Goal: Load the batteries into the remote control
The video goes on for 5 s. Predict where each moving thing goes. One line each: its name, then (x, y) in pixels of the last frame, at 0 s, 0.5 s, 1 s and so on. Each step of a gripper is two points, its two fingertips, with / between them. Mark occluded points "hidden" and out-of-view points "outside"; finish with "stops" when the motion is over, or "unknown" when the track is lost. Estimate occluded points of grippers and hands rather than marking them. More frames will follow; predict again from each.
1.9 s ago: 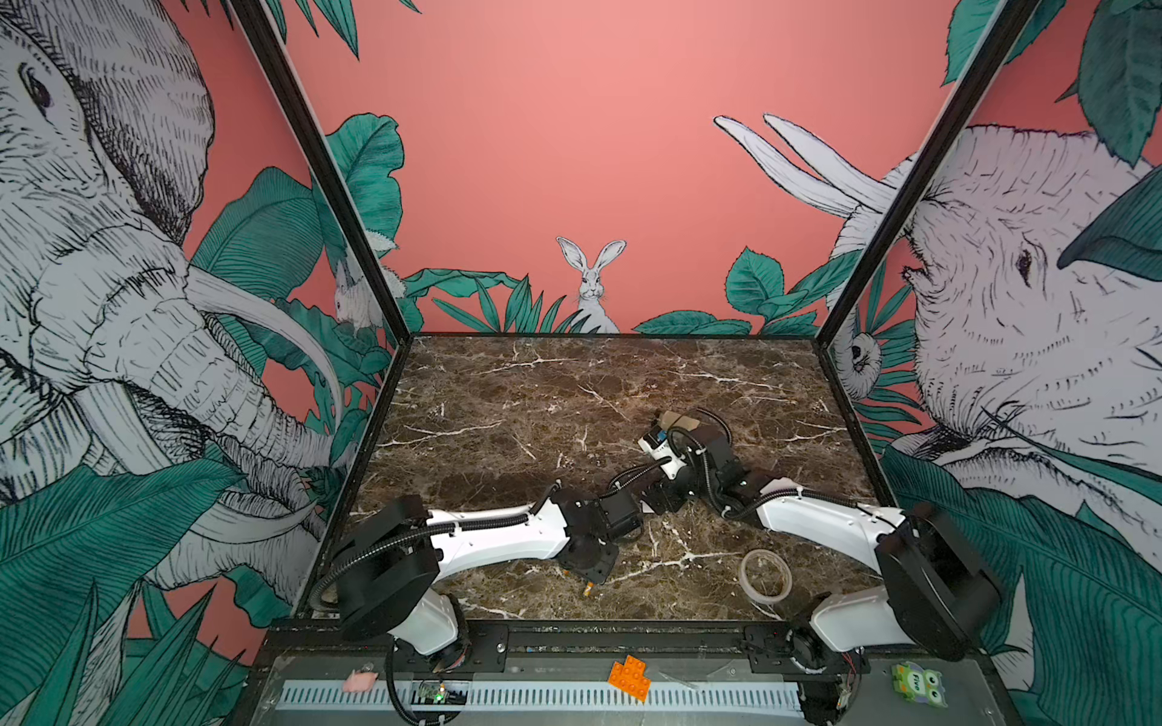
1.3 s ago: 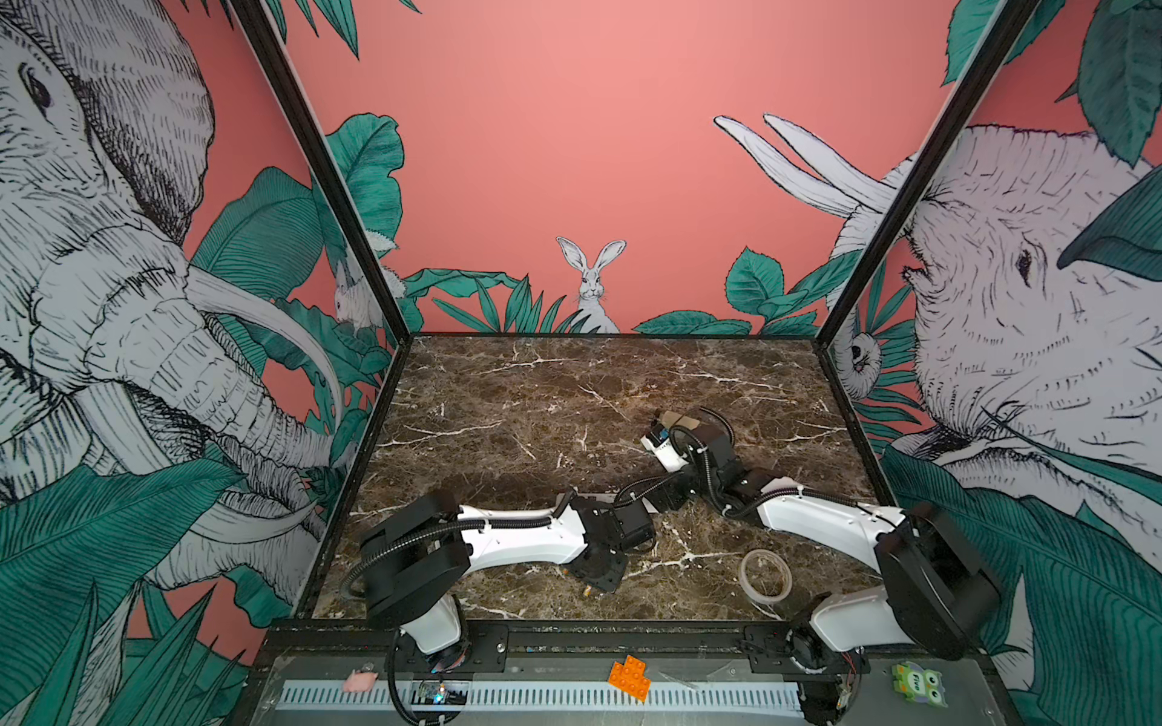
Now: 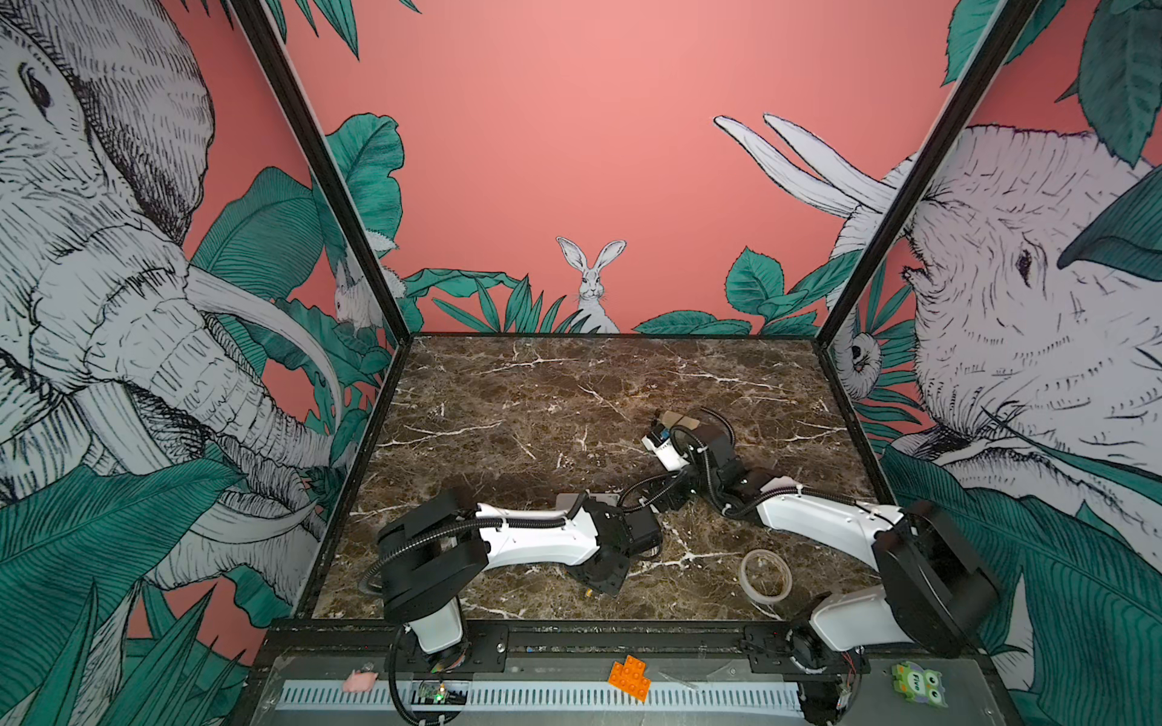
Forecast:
robot's left gripper: (593, 577)/(597, 579) (594, 575)/(598, 576) (595, 531)/(598, 532) (609, 497)/(613, 498) (612, 494)/(615, 494) (613, 487)/(616, 487) (612, 488)/(615, 488) stops

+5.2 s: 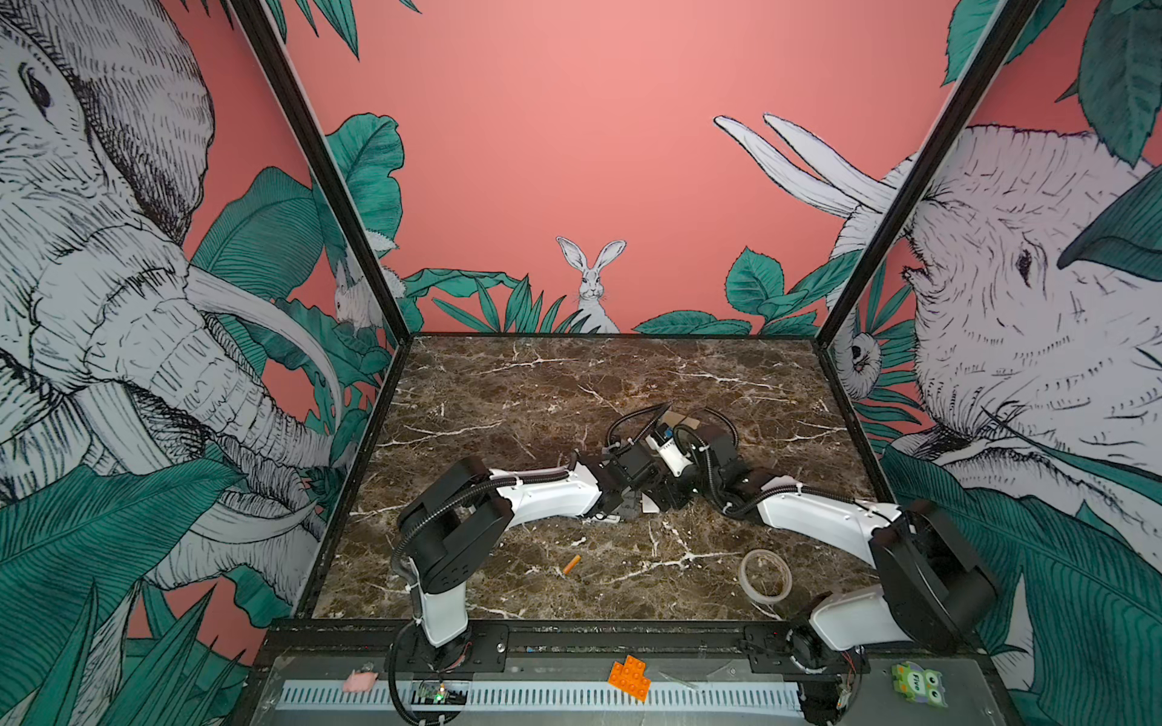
robot's left gripper: (605, 495)/(612, 495) (604, 494)/(613, 495) (602, 491)/(613, 492) (591, 491)/(605, 491) (558, 498)/(581, 497) (540, 501)/(573, 502) (542, 503)/(574, 504) stops
robot's right gripper: (641, 487)/(664, 468) (641, 486)/(664, 467) (641, 486)/(664, 467) (641, 486)/(664, 467) (639, 488)/(662, 468) (632, 496)/(650, 470) (623, 504)/(632, 474) (613, 500)/(616, 470) (614, 511)/(613, 484) stops

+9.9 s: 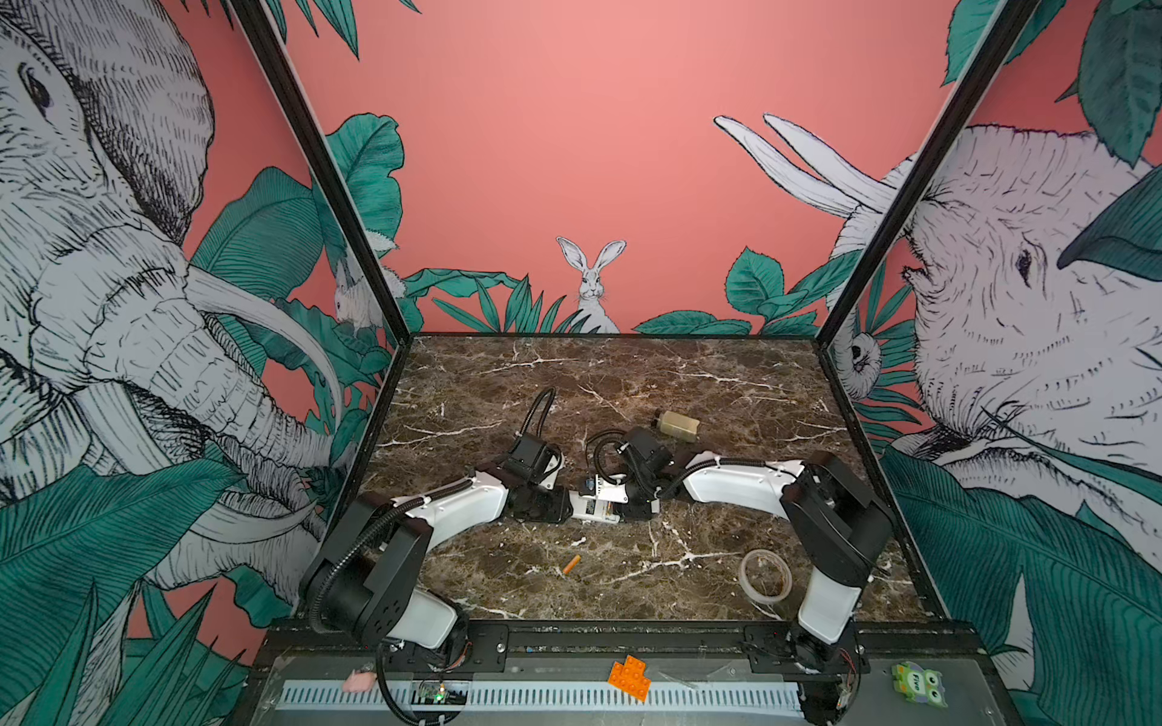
robot's left gripper: (555, 511)/(571, 513) (555, 512)/(570, 513) (555, 511)/(569, 512) (556, 511)/(570, 511) (556, 510)/(570, 511) (557, 510)/(570, 511) (558, 510)/(571, 511) (559, 509)/(571, 511) (559, 509)/(572, 510) (556, 510)/(572, 513) (608, 484)/(625, 500)
robot's right gripper: (609, 513)/(609, 497) (608, 517)/(608, 499) (608, 515)/(609, 500) (611, 515)/(612, 500) (614, 515)/(616, 499) (616, 511)/(618, 496) (618, 509)/(619, 496) (617, 510)/(618, 497) (615, 512)/(616, 501) (632, 492)/(643, 468) (689, 464)/(716, 456)

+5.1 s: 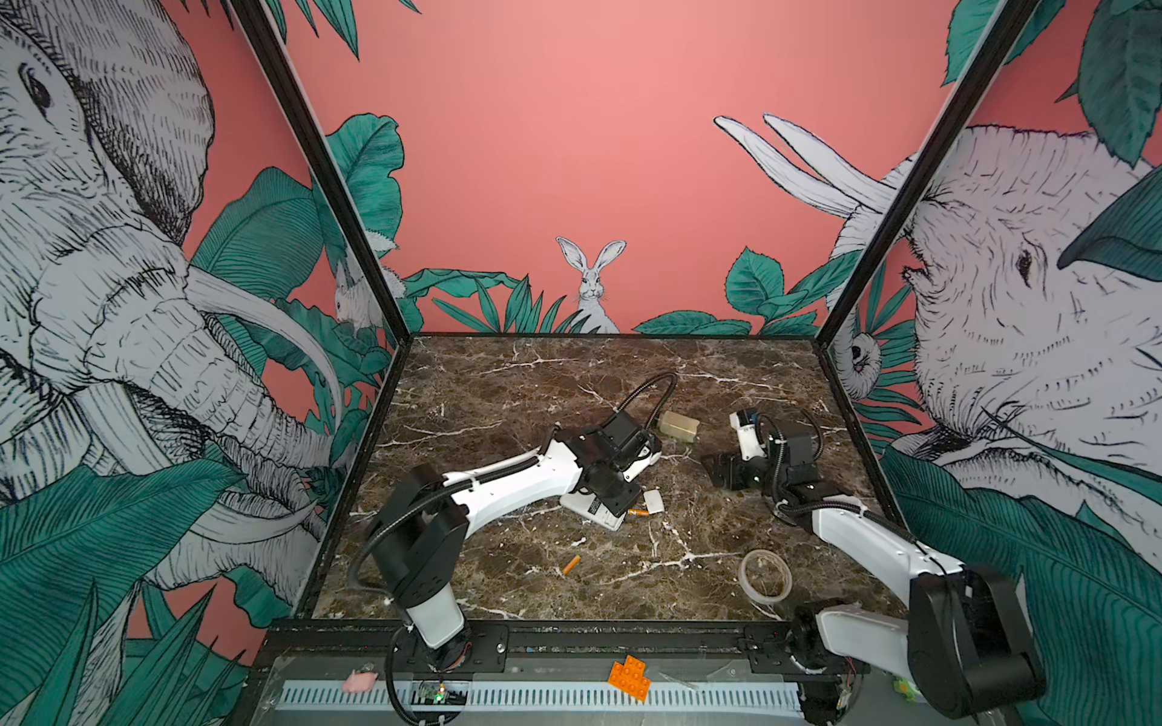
robot's left gripper: (617, 487)/(632, 503) (637, 502)/(646, 521) (636, 506)/(641, 519) (642, 511)/(644, 516) (645, 512)/(647, 515) (622, 505)/(624, 508) stops

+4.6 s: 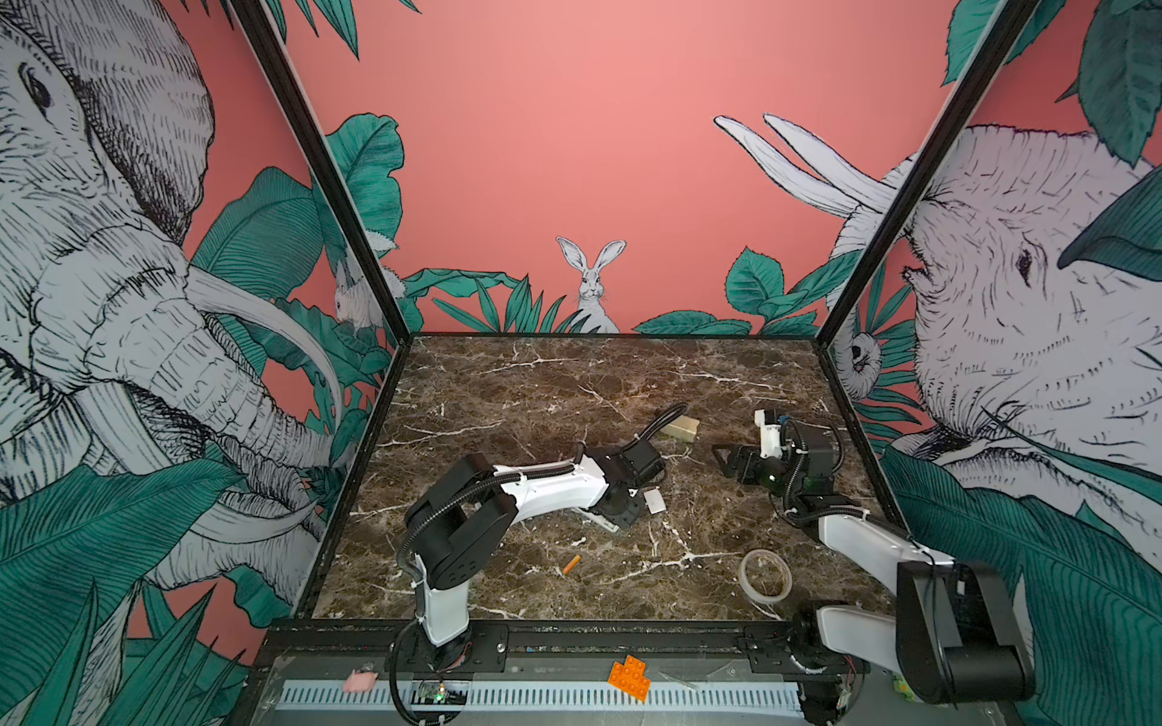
robot's left gripper: (614, 506)/(617, 508) (614, 506)/(617, 508) (615, 505)/(618, 507) (613, 505)/(616, 507) (613, 505)/(617, 507) (611, 504)/(618, 508) (608, 490)/(625, 500) (547, 486)/(570, 491) stops
robot's right gripper: (713, 448)/(737, 450) (713, 447)/(737, 450) (713, 447)/(736, 450) (713, 447)/(736, 450) (713, 446)/(737, 448) (713, 445)/(736, 448) (705, 448)/(729, 448) (648, 475)/(666, 457) (622, 513)/(631, 493) (617, 513)/(623, 498) (616, 512)/(620, 501)

